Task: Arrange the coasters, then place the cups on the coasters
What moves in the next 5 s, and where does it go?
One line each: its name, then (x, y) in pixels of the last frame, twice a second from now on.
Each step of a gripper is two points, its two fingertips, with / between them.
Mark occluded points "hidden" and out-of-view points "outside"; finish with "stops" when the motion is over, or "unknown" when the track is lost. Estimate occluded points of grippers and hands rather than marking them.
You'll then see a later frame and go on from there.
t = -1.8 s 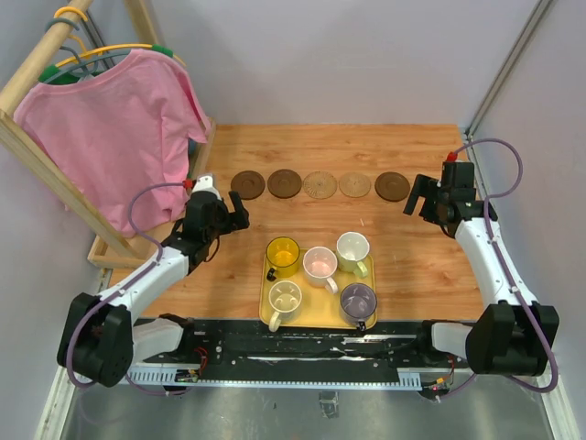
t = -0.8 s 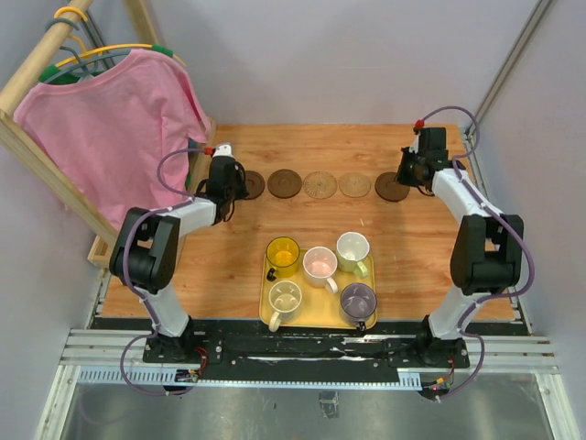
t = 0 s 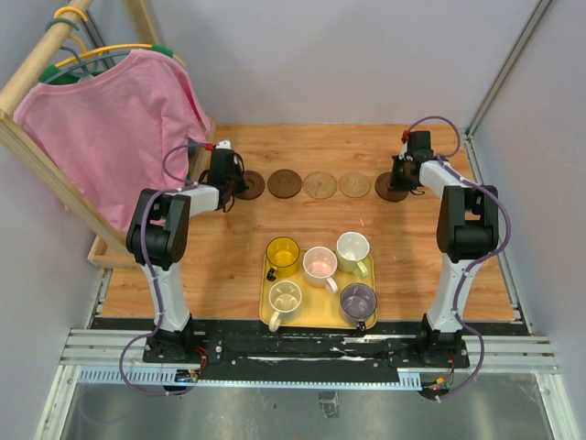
robot's left gripper: (242, 183)/(243, 183) (242, 178)/(242, 178) (246, 182)/(246, 182) (250, 184)/(250, 184) (246, 183)/(247, 183) (246, 183)/(246, 183) (260, 177)/(261, 176) (282, 173)/(283, 173) (284, 181)/(285, 181) (287, 186)/(288, 186) (290, 187)/(291, 187)
robot's right gripper: (389, 189)/(390, 189) (391, 190)/(392, 190) (399, 189)/(399, 190) (396, 188)/(397, 188) (390, 181)/(391, 181) (383, 179)/(384, 179) (360, 178)/(361, 178) (357, 186)/(357, 186) (359, 189)/(360, 189) (358, 182)/(359, 182) (331, 180)/(332, 180)

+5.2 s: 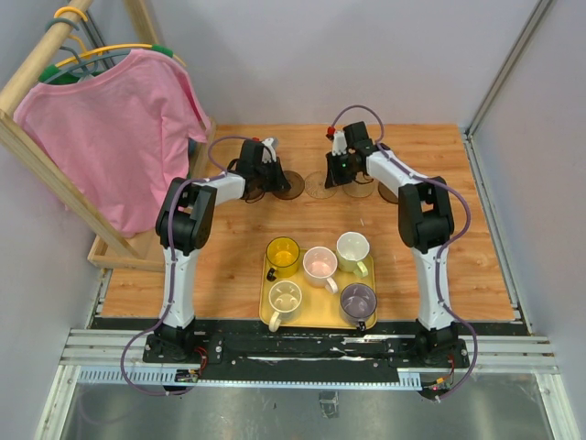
robot's left gripper: (290, 187)/(291, 187) (289, 186)/(290, 186) (289, 184)/(290, 184) (289, 181)/(290, 181) (289, 179)/(290, 179) (277, 170)/(278, 170) (250, 183)/(251, 183) (248, 178)/(248, 178) (245, 184)/(246, 184) (248, 181)/(249, 181) (253, 182)/(253, 182)
robot's right gripper: (325, 187)/(326, 187) (323, 192)/(324, 192) (325, 193)/(326, 192) (325, 192)/(326, 191) (324, 180)/(326, 179) (357, 179)/(359, 179) (387, 184)/(388, 184) (393, 185)/(394, 185) (393, 192)/(394, 192) stops

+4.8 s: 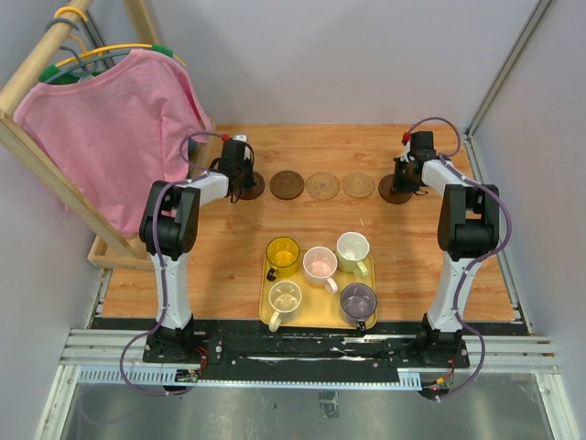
robot's left gripper: (251, 182)/(251, 181) (255, 183)/(255, 182) (255, 183)/(255, 183) (252, 182)/(253, 182) (246, 181)/(247, 181) (245, 182)/(246, 181) (246, 183)/(247, 183) (254, 161)/(257, 160) (244, 181)/(269, 180) (242, 205)/(269, 205) (245, 220)/(271, 222)
robot's right gripper: (391, 192)/(392, 192) (388, 192)/(389, 192) (388, 192)/(389, 192) (387, 192)/(388, 192) (385, 192)/(386, 192) (386, 185)/(386, 185) (388, 184)/(389, 185) (390, 165)/(409, 166) (372, 212)/(399, 208) (361, 245)/(389, 237) (353, 266)/(376, 259)

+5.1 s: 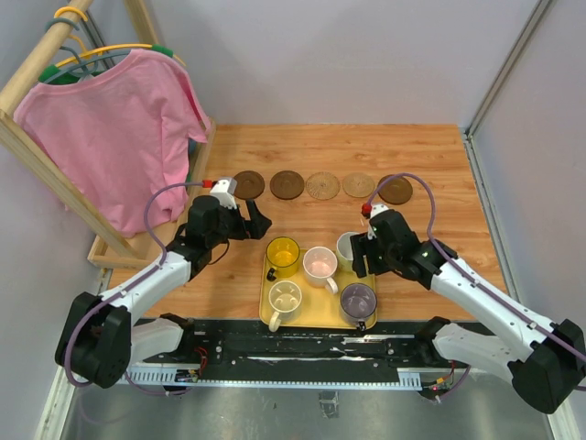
light green mug: (353, 253) (353, 253) (353, 253) (353, 252) (356, 249) (378, 223) (406, 190) (408, 173) (403, 174) stops
robot's left gripper: (245, 220)/(271, 221) (246, 223)/(271, 224) (246, 224)/(271, 225) (246, 225)/(271, 226) (245, 225)/(271, 226) (244, 223)/(270, 224) (242, 211)/(269, 210) stops
robot's right gripper: (354, 267)/(376, 260) (356, 270)/(373, 265) (355, 269)/(368, 265) (356, 270)/(361, 269) (357, 269)/(361, 267) (370, 239)/(375, 237) (403, 206)/(408, 206) (405, 186)/(410, 186) (400, 186)/(404, 187) stops

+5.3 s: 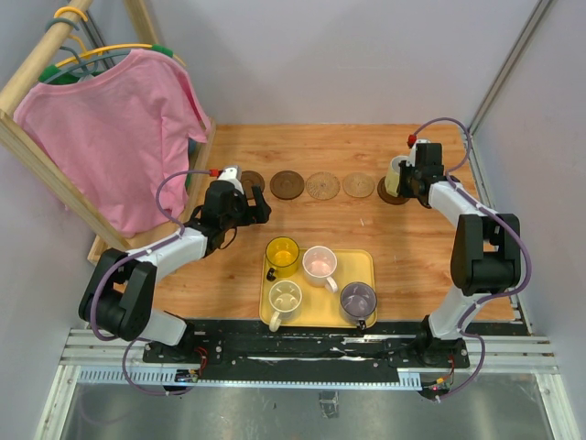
translucent purple mug: (358, 304) (358, 304) (358, 304) (358, 304) (358, 304) (358, 304) (358, 298) (357, 283) (356, 272) stops
robot's left gripper: (243, 211)/(270, 208) (243, 211)/(270, 208) (244, 209)/(271, 207) (247, 209)/(274, 209) (258, 222)/(285, 224) (258, 222)/(285, 225) stops
robot's right gripper: (399, 190)/(403, 190) (392, 188)/(410, 189) (385, 192)/(411, 193) (371, 254)/(394, 252) (376, 282)/(386, 281) (366, 295)/(378, 292) (370, 288)/(375, 287) (366, 268)/(371, 267) (366, 256)/(374, 254) (363, 245)/(387, 241) (352, 282)/(378, 275)

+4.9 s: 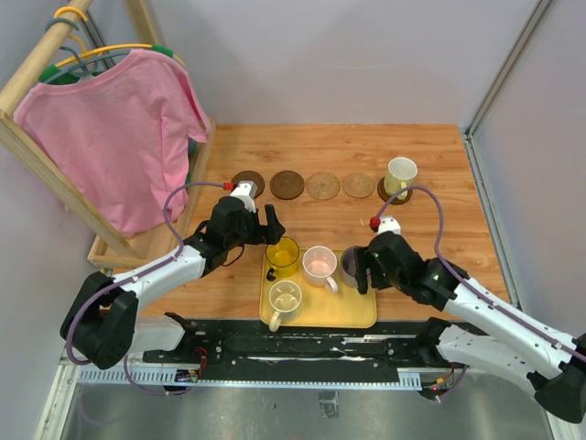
translucent purple mug: (357, 269) (357, 269) (357, 269) (358, 267) (359, 262) (359, 241) (365, 197) (364, 171) (362, 173) stops
robot's left gripper: (257, 227)/(284, 229) (257, 227)/(284, 229) (257, 227)/(284, 229) (257, 227)/(284, 229) (257, 227)/(284, 229) (257, 227)/(284, 229) (255, 222)/(282, 224) (253, 212)/(281, 213) stops
robot's right gripper: (357, 275)/(383, 269) (353, 286)/(375, 281) (358, 288)/(372, 285) (358, 287)/(368, 286) (361, 286)/(366, 285) (360, 264)/(364, 262) (366, 215)/(371, 214) (365, 189)/(369, 188) (364, 190)/(368, 189) stops

